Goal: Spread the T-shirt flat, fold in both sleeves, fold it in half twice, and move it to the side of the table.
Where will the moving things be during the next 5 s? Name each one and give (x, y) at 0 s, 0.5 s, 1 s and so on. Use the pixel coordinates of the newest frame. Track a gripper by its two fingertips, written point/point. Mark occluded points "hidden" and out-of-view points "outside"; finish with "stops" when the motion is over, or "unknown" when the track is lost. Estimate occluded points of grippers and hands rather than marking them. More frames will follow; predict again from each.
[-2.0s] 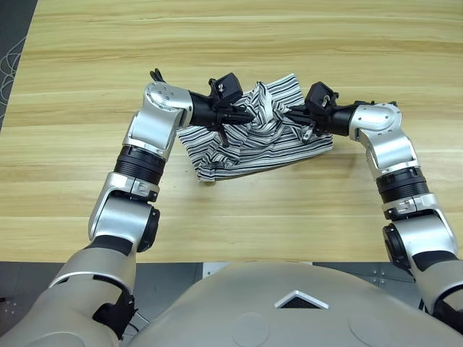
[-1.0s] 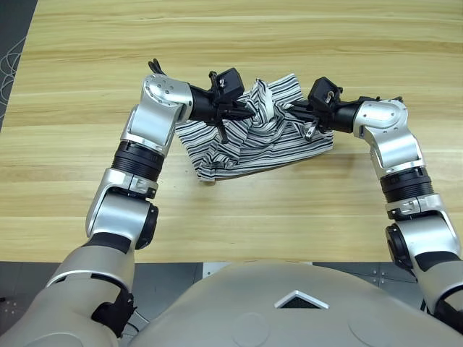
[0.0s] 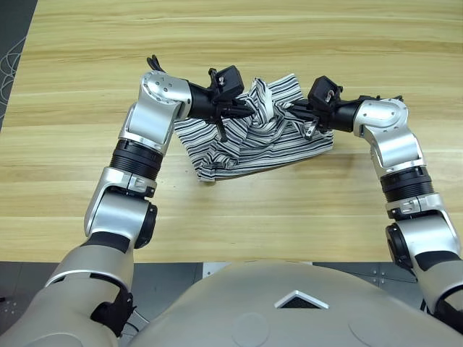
black and white striped T-shirt: (254, 131) (254, 130) (254, 131) (253, 131) (251, 127) (253, 129) (253, 128) (252, 127) (250, 126) (263, 77) (246, 39)
left gripper: (255, 111)/(254, 114) (256, 108)/(255, 111) (254, 110)/(254, 112) (253, 110)/(253, 112) (251, 94)/(250, 96) (253, 104)/(252, 106) (249, 101)/(249, 103) (244, 93)/(243, 95) (238, 85)/(237, 87) (200, 31)/(199, 34) outside
right gripper: (288, 104)/(286, 108) (287, 103)/(285, 108) (288, 104)/(286, 108) (289, 104)/(287, 108) (287, 94)/(285, 99) (288, 96)/(285, 100) (290, 94)/(287, 98) (292, 90)/(289, 94) (294, 86)/(292, 90) (348, 28)/(346, 33) outside

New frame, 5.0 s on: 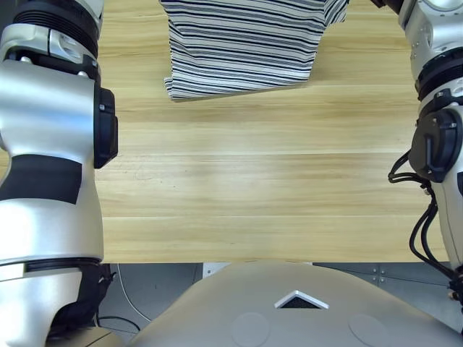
black and white striped T-shirt: (246, 39) (249, 81) (252, 128) (258, 138) (258, 149) (258, 149) (258, 149) (258, 149) (256, 153) (255, 159) (254, 164)
left gripper: outside (185, 96)/(184, 100) (188, 172)/(187, 175) (187, 165)/(186, 168) (187, 186)/(184, 202) (197, 151)/(192, 176) (208, 154)/(204, 177) (220, 157)/(217, 178) (220, 175)/(217, 191) (217, 197)/(214, 208) (215, 220)/(212, 225)
right gripper: outside (318, 90)/(317, 94) (330, 157)/(328, 160) (346, 152)/(344, 156) (346, 166)/(340, 184) (344, 130)/(342, 158) (324, 132)/(322, 158) (304, 133)/(301, 159) (298, 127)/(296, 146) (294, 119)/(293, 131) (291, 110)/(291, 115)

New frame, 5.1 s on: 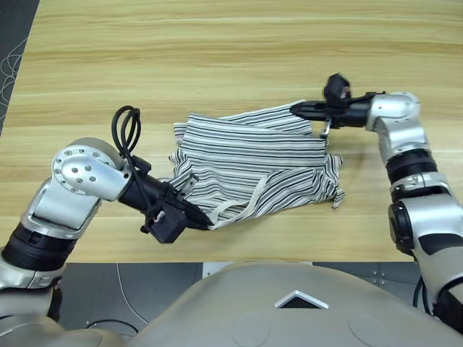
black and white striped T-shirt: (253, 166) (260, 173) (265, 166) (265, 164) (265, 164) (270, 159) (298, 138) (289, 135) (241, 123) (233, 121) (236, 124)
left gripper: (214, 224)/(211, 228) (211, 244)/(208, 248) (224, 222)/(221, 227) (235, 227)/(219, 250) (251, 66)/(257, 95) (252, 67)/(257, 96) (259, 67)/(263, 95) (267, 72)/(269, 93) (193, 84)/(201, 103) (192, 87)/(200, 106) (203, 92)/(211, 111)
right gripper: (290, 108)/(291, 112) (302, 91)/(304, 95) (316, 74)/(322, 81) (328, 48)/(315, 62) (288, 65)/(273, 76) (298, 94)/(296, 97) (340, 76)/(338, 80) outside (277, 36)/(279, 40) (259, 114)/(259, 121) (258, 147)/(256, 160)

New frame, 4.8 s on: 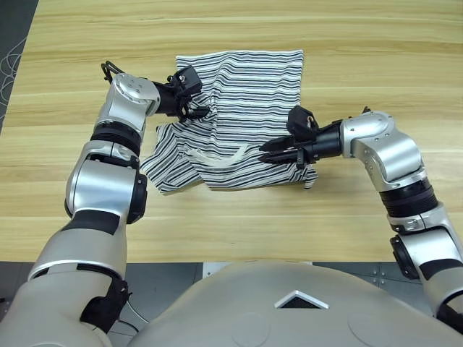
black and white striped T-shirt: (236, 124) (236, 124) (237, 124) (237, 124) (237, 124) (253, 136) (259, 143) (262, 145) (270, 137) (282, 128) (284, 127)
left gripper: (203, 92)/(211, 111) (203, 92)/(211, 111) (205, 93)/(213, 111) (207, 93)/(215, 111) (208, 93)/(216, 111) (198, 75)/(207, 96) (199, 70)/(209, 92) (210, 71)/(219, 96) (216, 75)/(223, 103) (203, 94)/(213, 118) (195, 135)/(205, 153)
right gripper: (259, 148)/(258, 159) (257, 145)/(255, 162) (253, 144)/(251, 160) (256, 147)/(254, 159) (270, 156)/(268, 162) (302, 205)/(303, 210) (320, 205)/(326, 215) (311, 155)/(313, 168) (294, 87)/(289, 100) (318, 64)/(314, 74) (338, 18)/(336, 23)

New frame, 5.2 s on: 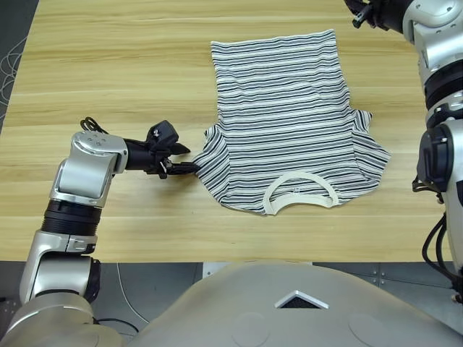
left gripper: (191, 151)/(201, 168) (198, 161)/(204, 171) (205, 166)/(208, 170) (214, 157)/(217, 162) (242, 158)/(244, 163) (260, 164)/(261, 175) (225, 81)/(234, 98) (215, 59)/(226, 79) (214, 60)/(226, 80) (215, 61)/(227, 81) (217, 63)/(229, 84)
right gripper: (346, 0)/(344, 2) (347, 0)/(345, 2) (346, 0)/(341, 1) (339, 0)/(330, 6) (335, 0)/(324, 16) (332, 4)/(321, 20) (378, 83)/(372, 94) (385, 118)/(380, 126) (378, 137)/(375, 143) (368, 152)/(366, 156) (344, 150)/(343, 157)

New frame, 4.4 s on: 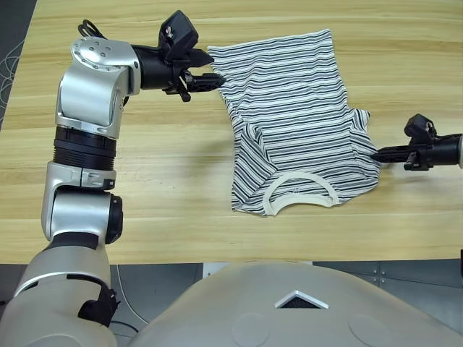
black and white striped T-shirt: (289, 124) (287, 123) (284, 122) (284, 122) (284, 122) (283, 122) stops
left gripper: (214, 60)/(226, 80) (217, 63)/(228, 83) (219, 65)/(230, 86) (220, 66)/(231, 87) (221, 66)/(231, 87) (221, 65)/(232, 87) (207, 118)/(208, 146) (222, 175)/(213, 192) (228, 181)/(223, 193) (234, 186)/(227, 197) (240, 191)/(232, 202)
right gripper: (373, 153)/(370, 156) (349, 150)/(347, 156) (325, 148)/(324, 157) (324, 123)/(323, 134) (357, 117)/(353, 128) (333, 108)/(331, 120) (369, 128)/(366, 144) (361, 171)/(366, 186) (342, 169)/(348, 181) (332, 173)/(339, 185) (322, 176)/(331, 189)

